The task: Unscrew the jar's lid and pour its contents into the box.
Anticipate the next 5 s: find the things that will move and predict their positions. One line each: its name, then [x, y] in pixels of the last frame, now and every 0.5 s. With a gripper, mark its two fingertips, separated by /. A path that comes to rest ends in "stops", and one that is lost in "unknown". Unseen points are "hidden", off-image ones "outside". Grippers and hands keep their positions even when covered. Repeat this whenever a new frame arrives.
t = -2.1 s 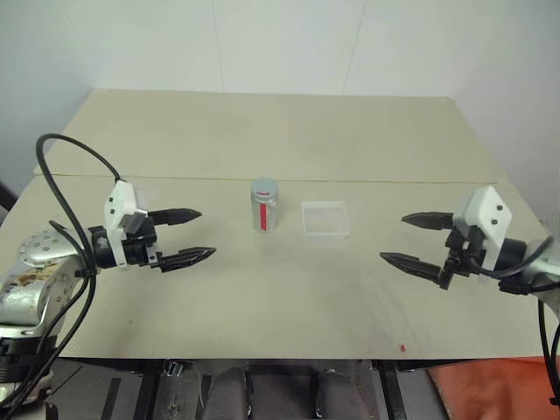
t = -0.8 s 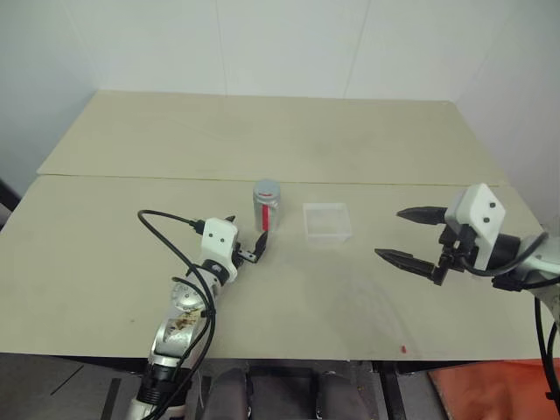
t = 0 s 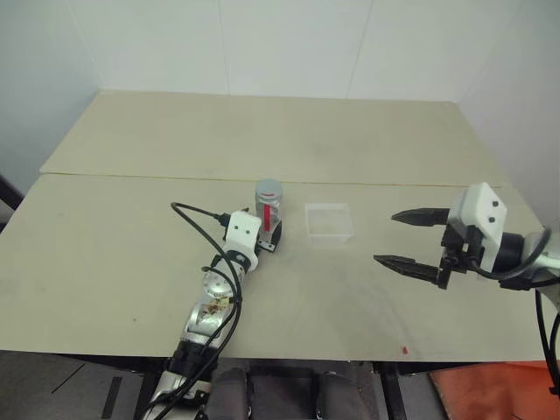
silver jar with red stripe: [270, 211] [264, 207] [268, 207] [273, 209] [278, 218] [282, 230] [285, 242] [277, 228] [263, 192] [274, 186] [278, 189]
gray round jar lid: [270, 189] [263, 186] [268, 184] [274, 186] [280, 193] [283, 204] [286, 214] [277, 201] [258, 165] [273, 161] [279, 165]
left gripper: [249, 207]/[282, 220] [255, 205]/[278, 211] [263, 204]/[282, 222] [274, 206]/[286, 233] [280, 212]/[290, 243] [283, 220]/[292, 257] [287, 228]/[294, 270] [282, 216]/[289, 257] [260, 188]/[281, 214] [268, 184]/[291, 206] [272, 186]/[296, 208]
right gripper: [391, 217]/[373, 256] [390, 215]/[372, 255] [340, 183]/[317, 219] [290, 163]/[264, 196] [274, 171]/[256, 205] [267, 185]/[261, 220] [260, 199]/[266, 236] [271, 187]/[263, 237] [306, 159]/[280, 190] [289, 140]/[252, 164] [283, 144]/[247, 166]

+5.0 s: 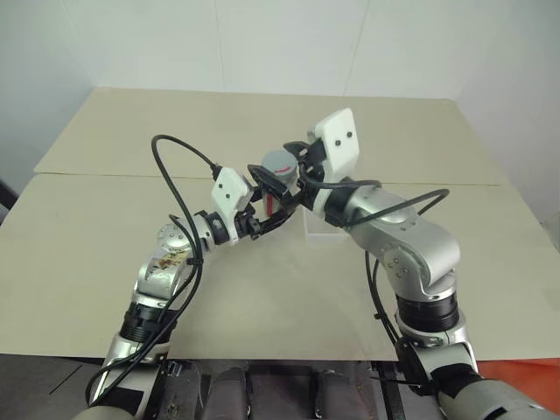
silver jar with red stripe: [278, 189] [278, 190] [283, 220] [287, 221] [284, 220] [283, 220] [280, 217] [268, 203] [268, 189] [272, 190] [272, 199]
gray round jar lid: [279, 165] [280, 165] [293, 195] [297, 195] [289, 194] [285, 194] [281, 192] [269, 179] [269, 165] [272, 164] [273, 173]
left gripper: [272, 186]/[296, 208] [273, 186]/[297, 208] [283, 213]/[289, 249] [287, 214]/[293, 251] [286, 215]/[294, 249] [285, 215]/[296, 248] [281, 213]/[293, 245] [265, 200]/[283, 225] [263, 186]/[284, 207] [266, 187]/[288, 209] [269, 196]/[288, 221]
right gripper: [283, 144]/[247, 166] [277, 148]/[251, 165] [274, 178]/[263, 210] [275, 179]/[270, 213] [266, 174]/[255, 211] [261, 170]/[242, 210] [265, 164]/[241, 205] [291, 150]/[264, 184] [292, 144]/[259, 170] [283, 149]/[252, 172] [275, 156]/[253, 183]

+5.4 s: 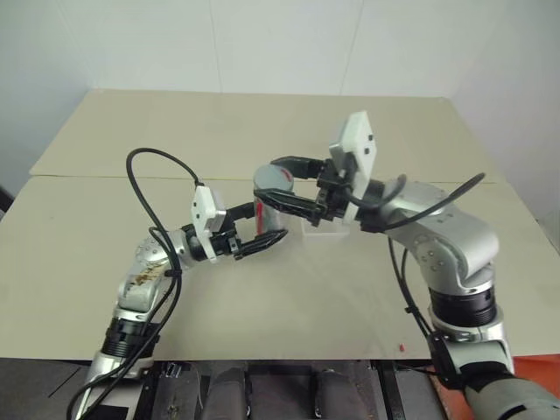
silver jar with red stripe: [273, 206] [278, 217] [282, 223] [284, 229] [284, 227] [283, 213] [273, 197] [271, 186] stops
gray round jar lid: [273, 179] [279, 190] [284, 196] [289, 203] [288, 201] [282, 187] [273, 171] [272, 161] stops
left gripper: [270, 204]/[288, 231] [279, 213]/[291, 244] [283, 218]/[292, 251] [285, 222]/[291, 259] [285, 220]/[292, 257] [283, 205]/[292, 243] [271, 192]/[288, 222] [265, 181]/[287, 204] stops
right gripper: [270, 162]/[254, 192] [272, 171]/[261, 205] [275, 176]/[267, 213] [277, 184]/[273, 224] [278, 186]/[274, 228] [282, 183]/[272, 234] [300, 167]/[283, 209] [310, 142]/[281, 173] [295, 130]/[261, 156] [283, 137]/[250, 162] [281, 140]/[251, 163]

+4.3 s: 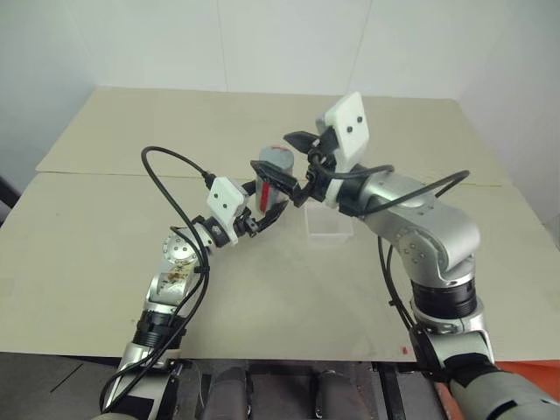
silver jar with red stripe: [273, 184] [273, 184] [272, 185] [270, 187] [263, 190] [255, 187] [255, 183] [255, 180] [272, 174] [300, 164] [328, 155]
gray round jar lid: [277, 159] [277, 160] [276, 161] [274, 161] [305, 151] [367, 156] [377, 189] [387, 222] [392, 230] [396, 232] [400, 234]
left gripper: [266, 179]/[289, 200] [266, 179]/[289, 201] [265, 181]/[288, 202] [264, 183]/[287, 204] [259, 186]/[281, 208] [251, 184]/[274, 206] [251, 181]/[274, 203] [251, 178]/[274, 200] [269, 168]/[289, 186] [298, 152]/[317, 161] [328, 136]/[344, 136]
right gripper: [283, 136]/[250, 162] [283, 138]/[250, 163] [277, 142]/[252, 163] [273, 144]/[250, 164] [304, 135]/[281, 153] [370, 144]/[345, 155] [381, 176]/[357, 183] [392, 208]/[369, 211] [404, 214]/[374, 222] [406, 211]/[380, 229] [409, 209]/[386, 237]

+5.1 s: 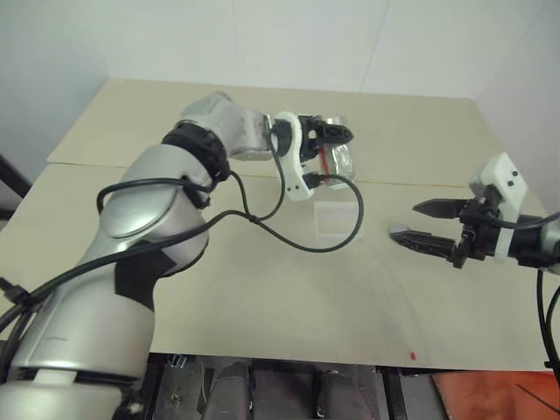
silver jar with red stripe: [335, 152] [327, 152] [320, 152] [295, 126] [321, 139] [338, 165] [340, 180] [327, 148] [276, 141] [309, 110] [348, 155]
gray round jar lid: [402, 234] [400, 234] [399, 234] [396, 232] [401, 234] [400, 234] [400, 233] [397, 232] [391, 229] [397, 232] [403, 234]
left gripper: [335, 136]/[353, 136] [323, 143]/[337, 133] [311, 150]/[320, 131] [285, 130]/[303, 139] [312, 130]/[333, 124] [339, 149]/[355, 149] [345, 162]/[360, 169] [324, 135]/[343, 133] [271, 141]/[296, 148] [293, 116]/[306, 101] [347, 141]/[361, 139]
right gripper: [412, 207]/[389, 234] [410, 206]/[386, 232] [408, 204]/[384, 230] [410, 201]/[385, 225] [407, 198]/[383, 222] [405, 195]/[380, 221] [403, 189]/[379, 214] stops

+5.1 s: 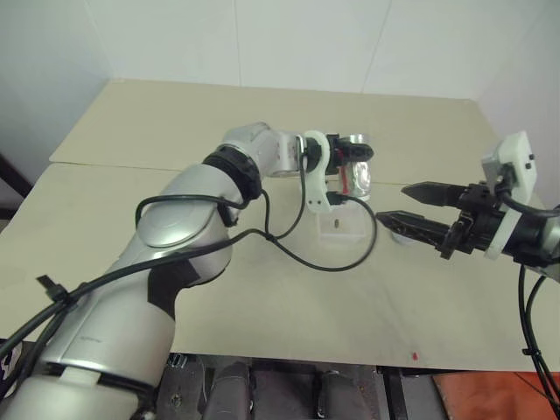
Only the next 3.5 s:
silver jar with red stripe: [355, 168] [343, 159] [287, 144] [278, 169] [269, 193] [260, 208] stops
gray round jar lid: [404, 234] [401, 234] [396, 232] [394, 232] [392, 232] stops
left gripper: [358, 149]/[374, 152] [346, 141]/[361, 143] [270, 143]/[290, 160] [263, 166]/[287, 183] [256, 188]/[284, 205] [248, 210]/[279, 228] [218, 211]/[237, 240] [178, 179]/[187, 219]
right gripper: [401, 190]/[375, 214] [407, 187]/[381, 210] [402, 184]/[378, 205] [400, 183]/[377, 205] [398, 183]/[375, 205] [397, 186]/[375, 207] [400, 191]/[379, 214] [412, 201]/[392, 228]

